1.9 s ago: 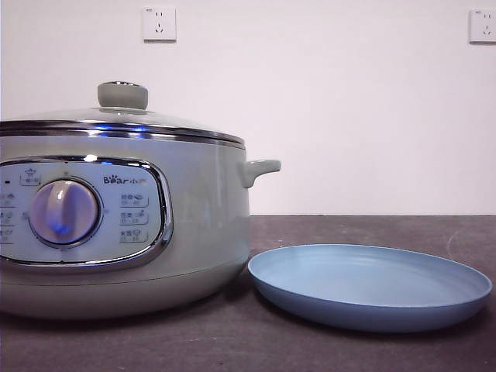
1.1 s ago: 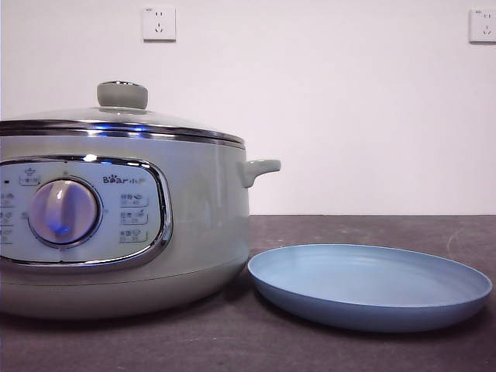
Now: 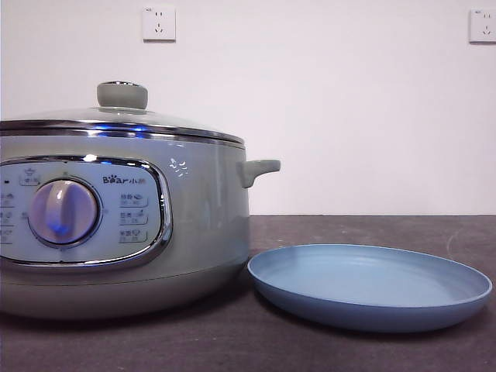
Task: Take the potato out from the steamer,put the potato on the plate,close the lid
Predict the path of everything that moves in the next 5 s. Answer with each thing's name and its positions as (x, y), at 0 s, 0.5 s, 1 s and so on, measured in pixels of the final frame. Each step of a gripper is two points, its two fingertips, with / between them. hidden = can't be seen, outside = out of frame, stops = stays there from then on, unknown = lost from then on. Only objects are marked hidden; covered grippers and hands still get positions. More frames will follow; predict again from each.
left gripper: outside outside outside outside (104, 46)/(152, 27) (104, 105)/(155, 103) (110, 109)/(155, 110) (112, 106)/(150, 109) outside outside outside

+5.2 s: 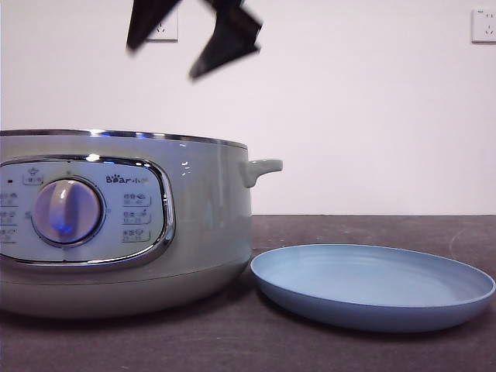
glass steamer lid: hidden hidden hidden hidden hidden hidden hidden hidden hidden (120, 24) (122, 89)
orange-brown potato: hidden hidden hidden hidden hidden (394, 141) (377, 254) (372, 262) stops
right gripper: (131, 51)/(191, 77) (105, 182)/(159, 185) outside outside outside (357, 138)/(411, 134) (339, 252)/(391, 248) (332, 215)/(387, 217) (332, 77)/(379, 101) outside outside

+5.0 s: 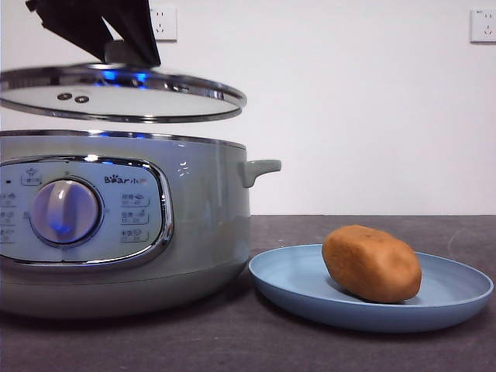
glass steamer lid: (122, 88) (122, 116) stops
left gripper: (119, 66)/(157, 66) (116, 104)/(153, 105) (115, 107)/(153, 108) (115, 105)/(154, 105) (126, 80)/(167, 71) outside outside outside outside outside outside

